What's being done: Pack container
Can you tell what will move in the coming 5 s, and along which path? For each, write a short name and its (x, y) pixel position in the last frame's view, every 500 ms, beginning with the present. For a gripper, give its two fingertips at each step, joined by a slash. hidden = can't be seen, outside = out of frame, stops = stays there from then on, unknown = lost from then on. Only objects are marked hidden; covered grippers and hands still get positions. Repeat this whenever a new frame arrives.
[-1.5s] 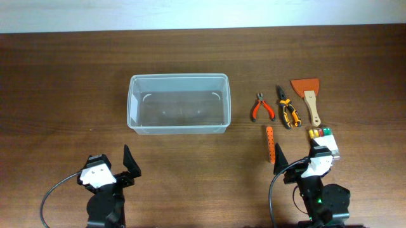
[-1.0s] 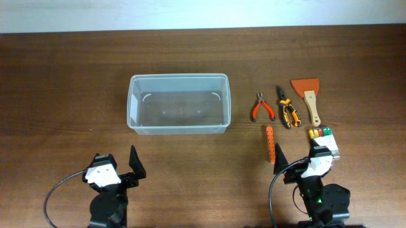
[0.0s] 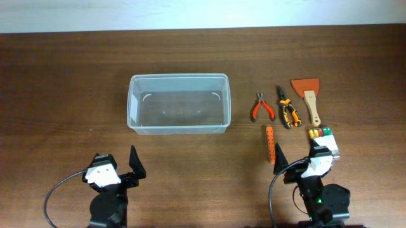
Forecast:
orange bit holder strip: (271, 144) (271, 144) (271, 144) (271, 144) (271, 144) (271, 144) (271, 144) (271, 144) (270, 145) (270, 144) (270, 98)
robot's right gripper: (278, 145)/(309, 140) (278, 144)/(309, 140) (290, 129)/(325, 128) (275, 112)/(301, 112) (269, 132)/(286, 133) (259, 145)/(276, 143) (261, 146)/(278, 143) (264, 149)/(275, 147) (268, 148)/(271, 147) (269, 146)/(270, 146) (268, 98)/(269, 98)

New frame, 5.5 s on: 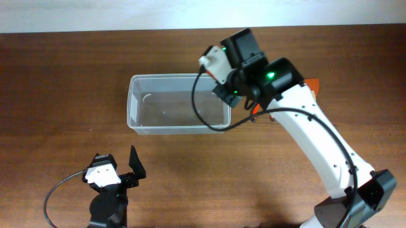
orange bit holder strip: (223, 84) (203, 95) (197, 104) (189, 112) (188, 125) stops
robot's right gripper: (220, 83)/(221, 82) (201, 98)/(202, 97) (197, 109)/(197, 107) (187, 116)/(187, 115) (184, 126)/(190, 105) (219, 95)/(239, 81) (287, 87)/(308, 85) (290, 104)/(303, 103) (290, 114)/(302, 114) stops

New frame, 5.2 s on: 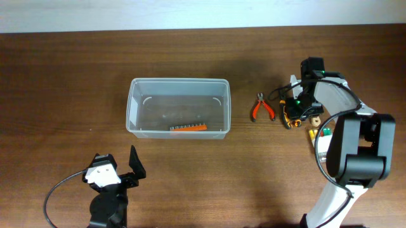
yellow and black long-nose pliers: (288, 108) (288, 107) (265, 102) (225, 94) (195, 95) (188, 106) (185, 113) (188, 118) stops
robot's right gripper: (291, 117)/(301, 115) (296, 115)/(297, 115) (291, 104)/(292, 104) (250, 72)/(252, 70) (206, 93)/(206, 91) (200, 104)/(200, 102) (197, 111)/(197, 110) (191, 120)/(196, 100) (220, 80)/(236, 68) (267, 76)/(282, 73) (265, 101)/(277, 97)

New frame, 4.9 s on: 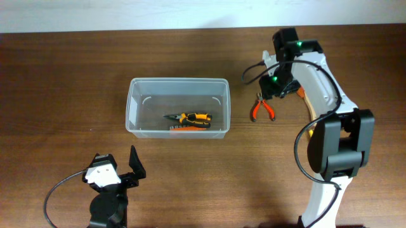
small red cutting pliers: (263, 108) (263, 108) (263, 108) (263, 108) (262, 105) (262, 90) (222, 78) (185, 96) (182, 106) (179, 113) (176, 117)
robot's right gripper: (264, 96)/(278, 93) (265, 111)/(276, 107) (264, 111)/(275, 107) (267, 111)/(272, 109) (268, 111)/(269, 111) (268, 95)/(268, 95) (226, 77)/(226, 77) (190, 92)/(190, 91) (188, 104)/(188, 103) (185, 113)/(186, 97) (191, 104)/(199, 87)

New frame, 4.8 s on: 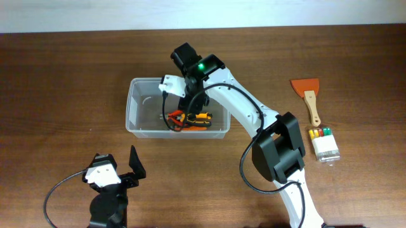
orange scraper with wooden handle: (308, 101) hidden (308, 101) (308, 101) (308, 101) (308, 101) (305, 101) (302, 101) (291, 94) (267, 59) (200, 68)
robot's right gripper: (185, 111)/(189, 94) (236, 72)/(256, 59) (310, 72)/(337, 69) (312, 95)/(336, 93) (302, 115)/(323, 112) (303, 116)/(326, 113) (306, 114)/(318, 113) (307, 113)/(310, 113) (295, 106)/(298, 106) (277, 73)/(279, 72) (211, 78)/(212, 75)

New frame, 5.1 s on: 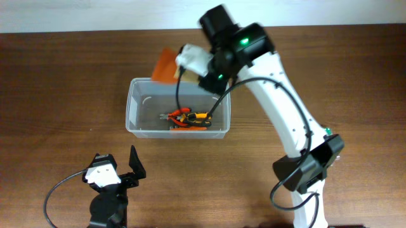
orange scraper with wooden handle: (185, 72) (175, 94) (173, 111) stops
robot's right gripper: (201, 85)/(202, 82) (188, 100)/(188, 97) (190, 115)/(190, 113) (190, 121)/(194, 105) (250, 66)/(272, 53) (321, 93)/(356, 90) (317, 144)/(346, 147) (315, 141)/(346, 142) (312, 145)/(340, 145) (314, 148)/(330, 148) (316, 137)/(331, 138)

